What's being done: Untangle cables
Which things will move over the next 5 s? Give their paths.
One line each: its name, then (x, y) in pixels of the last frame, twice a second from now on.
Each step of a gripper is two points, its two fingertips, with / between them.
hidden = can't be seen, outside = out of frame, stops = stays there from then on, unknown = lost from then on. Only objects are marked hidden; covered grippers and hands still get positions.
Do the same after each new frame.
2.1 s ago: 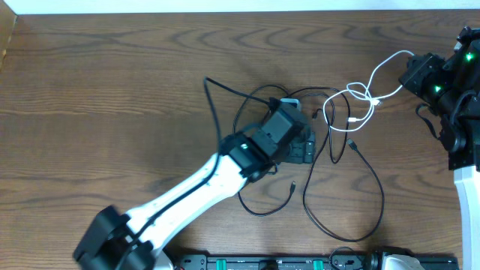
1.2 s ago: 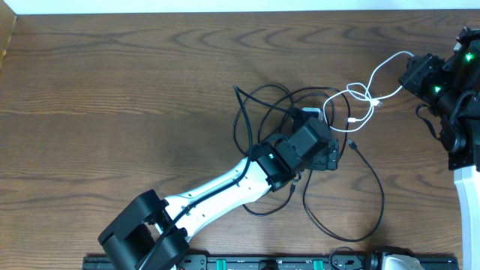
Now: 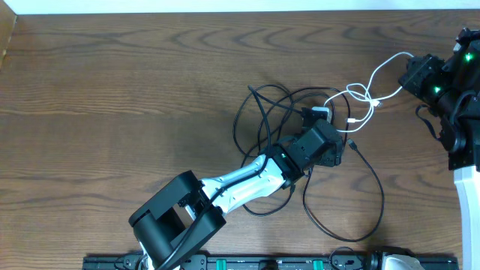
short black cable: (304, 126) (304, 126) (304, 126) (304, 126) (304, 126) (305, 129) (311, 133) (313, 133) (315, 132) stops
robot's left gripper: (318, 141)/(342, 143) (321, 141)/(338, 143) (320, 138)/(335, 140) (320, 140)/(333, 142) (325, 141)/(327, 141) (341, 156)/(342, 157) (347, 148)/(348, 149) (335, 134)/(336, 135) (344, 130)/(346, 131) stops
robot's right gripper: (411, 61)/(411, 61) (411, 62)/(411, 62) (411, 63)/(411, 63) (411, 63)/(411, 63) (411, 63)/(411, 63) (411, 64)/(411, 64) (411, 67)/(411, 67) (412, 67)/(412, 67) (411, 69)/(411, 69) (404, 68)/(404, 68) (388, 64)/(388, 64)

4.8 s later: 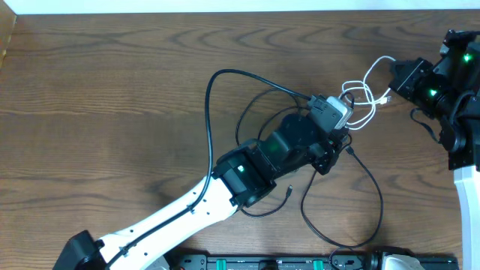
white cable: (366, 94) (364, 97) (362, 100) (359, 101) (362, 103) (404, 125) (435, 120) (471, 143) (473, 155) (475, 167) (474, 168)
long black cable: (307, 167) (306, 168) (306, 169) (305, 170) (301, 169) (294, 167) (290, 167) stops
short black cable: (316, 132) (320, 134) (325, 135) (319, 132) (293, 131) (264, 132) (255, 134) (254, 135) (254, 136) (255, 137) (256, 142)
robot's left gripper: (346, 129)/(347, 130) (346, 131)/(347, 132) (364, 134)/(365, 135) (363, 142)/(364, 143) (307, 94)/(308, 94) (238, 86)/(240, 86) (230, 106)/(231, 106) (228, 109)/(230, 109) (233, 112)/(234, 112) stops
robot's right gripper: (393, 65)/(393, 65) (380, 63)/(380, 63) (380, 62)/(380, 62) (381, 64)/(381, 64) (401, 80)/(401, 80) (430, 85)/(430, 85) (464, 73)/(464, 73) outside outside outside outside

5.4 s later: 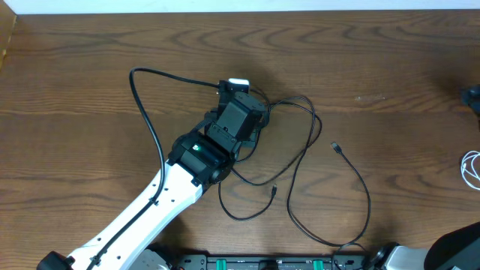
long black cable: (289, 167) (289, 167) (289, 167) (289, 167) (289, 167) (289, 167) (289, 167) (288, 167) (287, 168) (299, 158) (312, 147)
short black cable: (257, 146) (257, 146) (257, 146) (257, 146) (257, 146) (257, 146) (256, 146) (255, 142) (253, 139) (294, 89) (337, 44)
robot's left gripper: (228, 113)/(246, 115) (217, 112)/(247, 114) (184, 111)/(217, 108) (164, 112)/(197, 110) (169, 115)/(202, 117) stops
robot's right gripper: (469, 90)/outside (372, 76)/(404, 92) (315, 98)/(346, 108) (286, 130)/(314, 135) (293, 132)/(321, 140) (295, 143)/(315, 150) (299, 146)/(313, 151) (305, 147)/(305, 147) (305, 108)/(305, 108) (333, 23)/(333, 23) outside

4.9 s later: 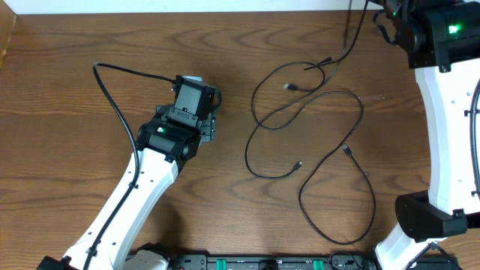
short black cable: (334, 46) (348, 36) (343, 39) (354, 29) (402, 26) (467, 76) (469, 117) (461, 123) (460, 116) (461, 106) (463, 96)
robot's right gripper: outside outside outside outside outside outside outside outside outside outside (396, 43)/(433, 58)

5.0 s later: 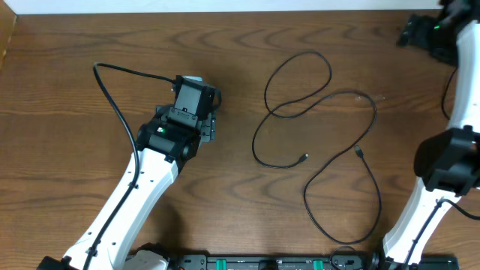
long black cable: (318, 143) (318, 143) (318, 143) (318, 143) (318, 143) (318, 143) (318, 143) (318, 143) (320, 144) (321, 145) (334, 140)
robot's right gripper: (396, 43)/(433, 58) (308, 75)/(340, 86) (276, 92)/(304, 104) (284, 106)/(312, 119) (288, 112)/(308, 123) (278, 113)/(301, 125) (273, 103)/(296, 115) (278, 105)/(302, 115) (282, 110)/(305, 120) (286, 112)/(301, 119) (294, 115)/(294, 115)

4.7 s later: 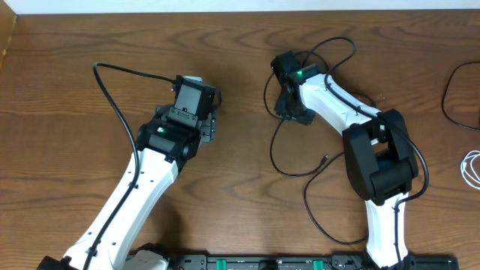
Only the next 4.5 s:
long black cable: (322, 146) (341, 137) (361, 128) (381, 120) (383, 142) (365, 159) (357, 166) (354, 168) stops
robot's right gripper: (288, 113)/(300, 118) (296, 116)/(296, 116) (348, 66)/(348, 66) (421, 49)/(421, 49) (405, 101)/(405, 101) (356, 149)/(356, 149) (331, 172)/(331, 172) (323, 176)/(333, 179) (315, 185)/(320, 186) (311, 182)/(316, 183)

